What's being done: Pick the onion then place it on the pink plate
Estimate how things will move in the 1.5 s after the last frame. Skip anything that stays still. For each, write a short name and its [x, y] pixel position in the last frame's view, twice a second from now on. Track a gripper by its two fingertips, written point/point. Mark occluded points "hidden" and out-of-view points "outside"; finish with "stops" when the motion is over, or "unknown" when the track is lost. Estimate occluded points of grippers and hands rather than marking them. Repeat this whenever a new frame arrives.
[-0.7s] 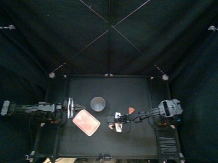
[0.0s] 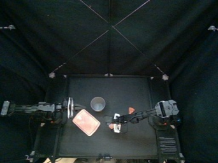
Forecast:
onion piece: [112, 126] [112, 126] [109, 126] [107, 126]
right gripper: [111, 130]/[111, 121] [111, 129]/[111, 122] [108, 129]/[109, 122] [107, 128]/[107, 123]

